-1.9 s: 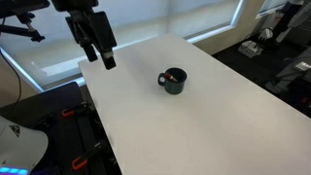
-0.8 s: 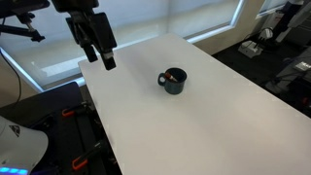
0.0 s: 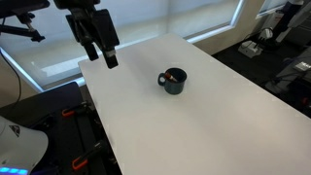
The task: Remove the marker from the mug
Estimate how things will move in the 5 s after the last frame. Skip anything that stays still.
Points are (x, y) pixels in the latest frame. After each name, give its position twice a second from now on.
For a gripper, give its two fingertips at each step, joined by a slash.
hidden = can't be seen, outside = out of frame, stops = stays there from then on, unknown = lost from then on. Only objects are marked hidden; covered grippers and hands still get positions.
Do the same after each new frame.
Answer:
gripper: (114, 66)/(96, 59) (129, 58)/(101, 50) (130, 60)/(101, 51) (140, 54)/(110, 46) (146, 49)/(116, 42) (156, 51)/(126, 42) (155, 53)/(126, 44) (162, 57)/(134, 47) (165, 59)/(138, 49) (166, 61)/(139, 50) (176, 68)/(150, 57)

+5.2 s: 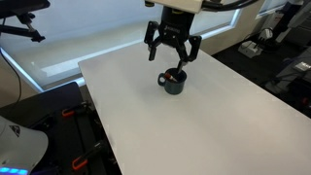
gripper: (177, 71)/(153, 60) (179, 72)/(154, 61) (179, 74)/(156, 64) (178, 75)/(156, 69) (179, 75)/(157, 69) (183, 67)/(162, 62) (183, 68)/(162, 62) (184, 75)/(163, 69) (185, 85)/(166, 78) (181, 80)/(162, 75) (178, 77)/(159, 72)

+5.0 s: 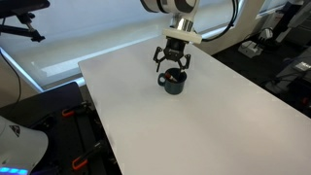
gripper: (178, 77)/(159, 72) (178, 77)/(159, 72) (178, 77)/(159, 72) (176, 78)/(160, 74) (170, 78)/(166, 77) (169, 78)/(169, 78) (172, 79)/(167, 78) (176, 78)/(163, 75) (180, 76)/(161, 73) (184, 74)/(164, 71) (185, 74)/(165, 70)

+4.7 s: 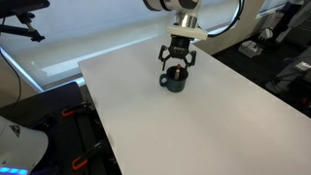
gripper: (184, 74)/(164, 71) (186, 72)/(168, 69) (187, 74)/(169, 71) (187, 74)/(169, 71) (186, 69)/(169, 67) (186, 68)/(168, 66) (182, 70)/(172, 69) (179, 71)/(176, 71) (179, 70)/(176, 70) (181, 61)/(177, 61) (181, 56)/(176, 57)

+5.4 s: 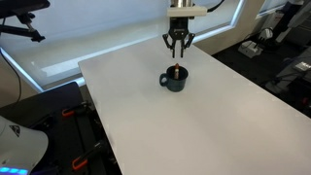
gripper: (182, 57)/(174, 57) (184, 56)/(172, 57) (187, 57)/(169, 57) (187, 60)/(169, 61) (186, 65)/(169, 65) (185, 67)/(169, 67) stops

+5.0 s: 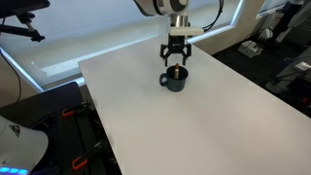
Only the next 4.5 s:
gripper: (183, 65)/(167, 66) (186, 66)/(170, 69) (186, 67)/(170, 69) (184, 64)/(169, 67) (185, 58)/(170, 63) (185, 55)/(170, 61) (185, 56)/(170, 62) (184, 60)/(169, 65) (186, 63)/(169, 69) (185, 63)/(169, 69)

